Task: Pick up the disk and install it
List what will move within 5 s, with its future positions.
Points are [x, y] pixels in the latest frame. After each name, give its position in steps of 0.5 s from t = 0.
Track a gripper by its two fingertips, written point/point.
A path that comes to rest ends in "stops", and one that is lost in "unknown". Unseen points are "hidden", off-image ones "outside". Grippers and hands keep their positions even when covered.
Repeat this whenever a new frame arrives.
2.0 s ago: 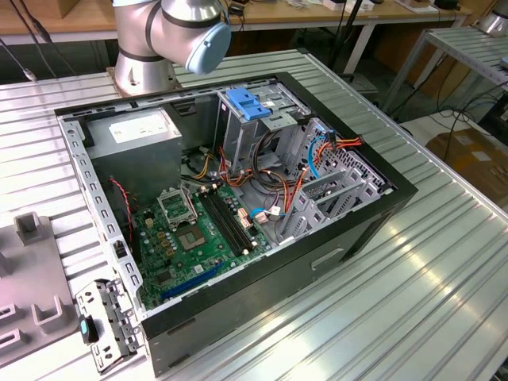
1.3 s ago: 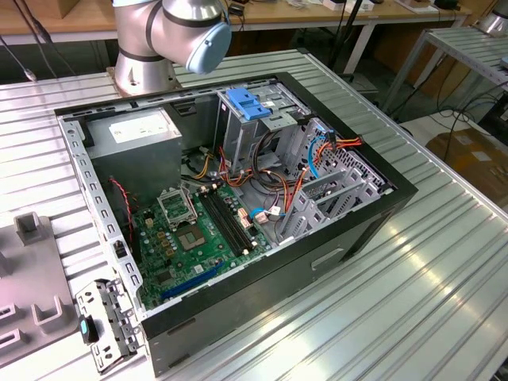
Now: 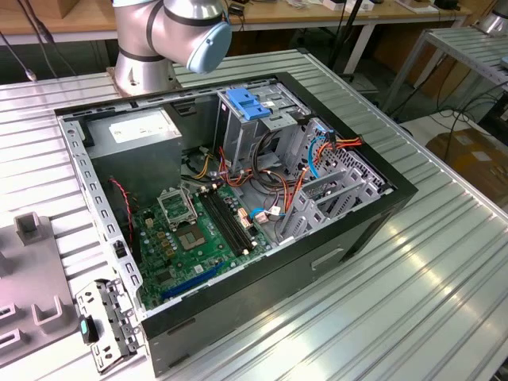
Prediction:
hard drive in blue caddy: hidden hidden hidden hidden hidden hidden [3, 127] [4, 124] [6, 121] [7, 116] [9, 110]

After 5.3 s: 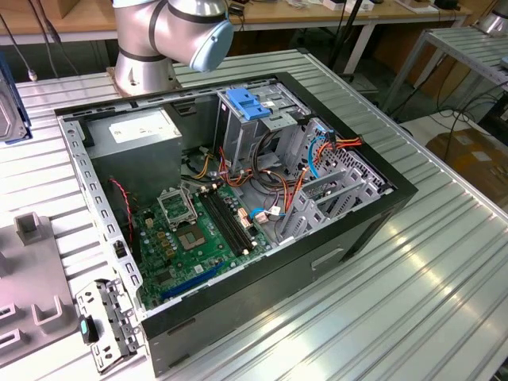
hard drive in blue caddy: [10, 106] [11, 102] [13, 96] [14, 90] [16, 88] [17, 86] [19, 84] [20, 82] [23, 80] [26, 79] [29, 77]

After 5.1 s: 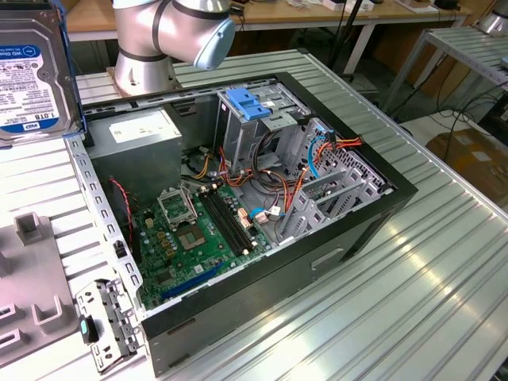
hard drive in blue caddy: [30, 77] [33, 76] [37, 75] [42, 74] [47, 74] [53, 73] [59, 73] [64, 72] [69, 71] [74, 71] [78, 71]
gripper: outside outside outside outside outside outside/[2, 63] [7, 46]/[11, 62] [15, 45]/[20, 61] [21, 45]/[26, 60] [29, 44]/[34, 60] [36, 44]/[42, 59]

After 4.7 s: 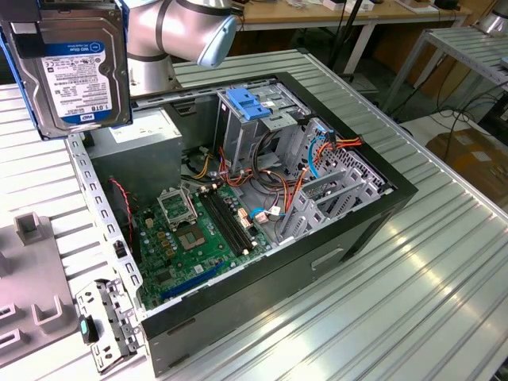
hard drive in blue caddy: [76, 71] [79, 70] [82, 70] [84, 70] [90, 70] [100, 70] [109, 71] [119, 71] [129, 72] [141, 72] [153, 73]
gripper: [32, 44]/[37, 59] [40, 44]/[45, 59] [44, 43]/[49, 58] [44, 43]/[50, 58] [44, 43]/[50, 58] [45, 46]/[51, 61] [56, 48]/[63, 63] [76, 48]/[83, 63] [97, 48]/[104, 62] [105, 51]/[112, 66] [117, 53]/[125, 67]

